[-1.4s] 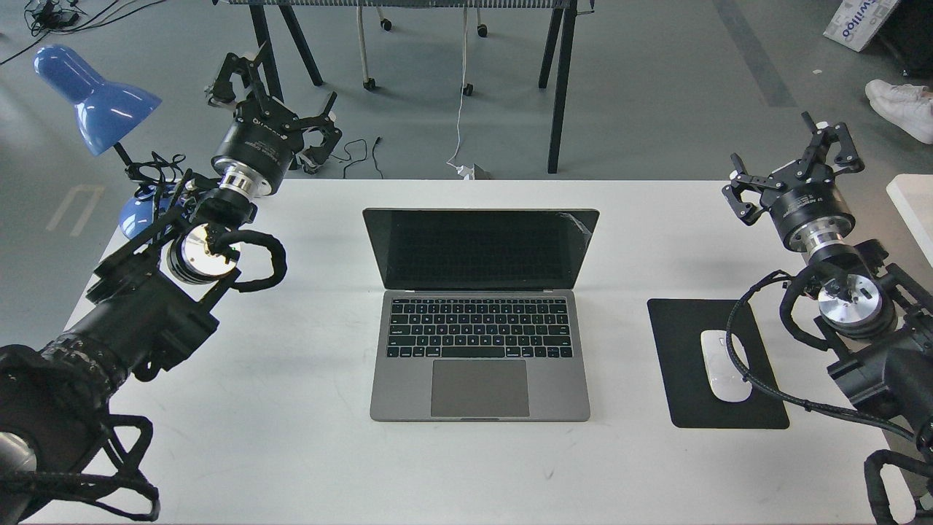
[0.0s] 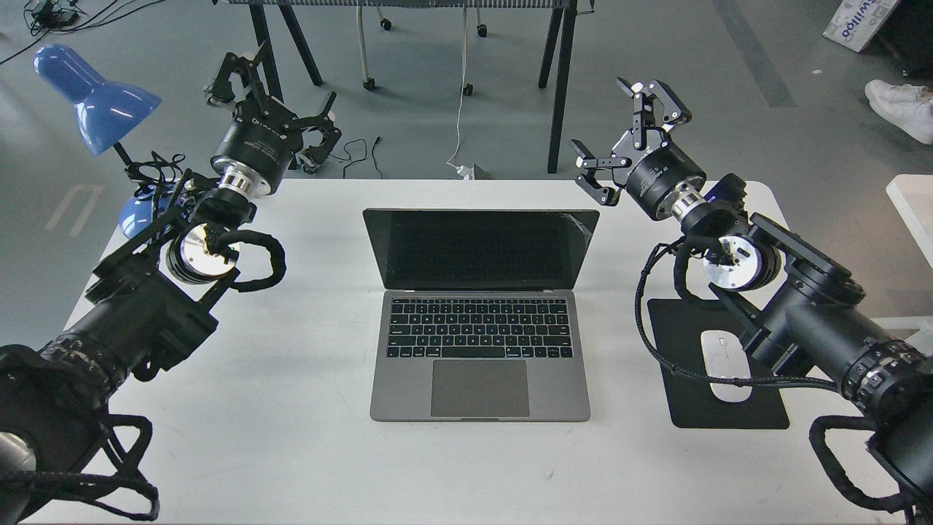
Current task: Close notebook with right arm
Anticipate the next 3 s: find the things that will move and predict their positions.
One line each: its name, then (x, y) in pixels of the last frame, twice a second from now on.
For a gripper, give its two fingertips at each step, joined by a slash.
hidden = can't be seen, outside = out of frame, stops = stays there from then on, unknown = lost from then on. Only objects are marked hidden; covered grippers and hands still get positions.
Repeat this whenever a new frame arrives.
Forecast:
grey laptop: (480, 314) (480, 336) (480, 349) stops
robot's right gripper: (612, 88)/(571, 145) (601, 151)/(570, 209) (568, 217)/(554, 273) (562, 273)/(558, 326) (557, 289)/(556, 340) (633, 149)/(603, 203) (783, 56)/(716, 106)

